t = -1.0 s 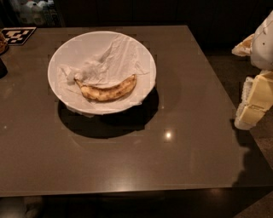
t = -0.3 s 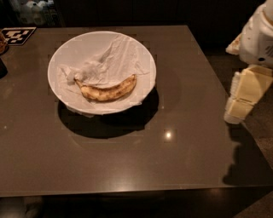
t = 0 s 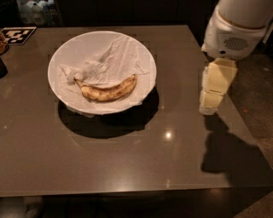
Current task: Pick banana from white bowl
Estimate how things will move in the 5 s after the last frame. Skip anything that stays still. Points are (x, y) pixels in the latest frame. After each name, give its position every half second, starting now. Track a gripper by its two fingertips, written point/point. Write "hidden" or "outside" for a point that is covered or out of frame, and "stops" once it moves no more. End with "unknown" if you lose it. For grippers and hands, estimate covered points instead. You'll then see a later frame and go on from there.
robot gripper: (207, 112)/(203, 49) (183, 103)/(181, 45) (171, 98)/(170, 42) (150, 94)/(148, 42) (136, 95)/(132, 46) (127, 94)/(122, 51) (122, 93)/(116, 54) (120, 98)/(115, 65) (118, 103)/(114, 75) (120, 102)/(117, 86) (122, 99)/(120, 85)

